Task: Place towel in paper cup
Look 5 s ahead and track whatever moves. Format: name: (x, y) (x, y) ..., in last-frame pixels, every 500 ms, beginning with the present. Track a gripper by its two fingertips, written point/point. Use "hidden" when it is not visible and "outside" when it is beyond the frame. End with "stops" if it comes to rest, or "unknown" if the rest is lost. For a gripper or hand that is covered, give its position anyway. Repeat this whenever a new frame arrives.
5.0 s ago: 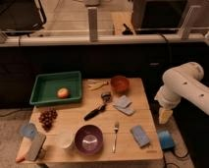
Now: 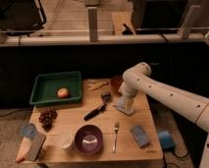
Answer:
light blue-gray towel: (123, 105) (123, 105) (123, 105) (122, 104) (122, 104) (121, 103) (121, 103) (120, 103) stops
robot's right gripper: (126, 108)/(118, 89) (124, 108)/(117, 90) (123, 108)/(116, 90) (123, 108)/(116, 91) (123, 109)/(117, 92) (124, 110)/(118, 93) (123, 109)/(119, 98) (122, 104)/(121, 102) (122, 103)/(121, 102) (122, 100)/(121, 99) (119, 99)/(119, 98)

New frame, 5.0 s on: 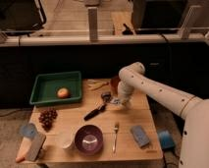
light blue-gray towel: (119, 102) (115, 103) (112, 104) (108, 105) (104, 107) (100, 108) (97, 109) (93, 110) (89, 112) (85, 113) (82, 114)
robot's right gripper: (119, 99)/(119, 98) (114, 99)/(113, 98) (108, 100)/(107, 99) (102, 101)/(101, 100) (100, 102)/(98, 100) (98, 102)/(96, 100) (97, 103)/(95, 101) (93, 105)/(91, 103) (89, 106)/(88, 105) (86, 108)/(85, 107) (82, 109)/(81, 108)

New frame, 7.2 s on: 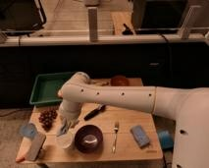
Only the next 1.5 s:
light blue-gray towel: (65, 128) (63, 131) (62, 133) (60, 136)
robot's right gripper: (64, 125)/(63, 124) (62, 127)/(61, 126) (61, 129)/(60, 129) (64, 134)/(53, 129)

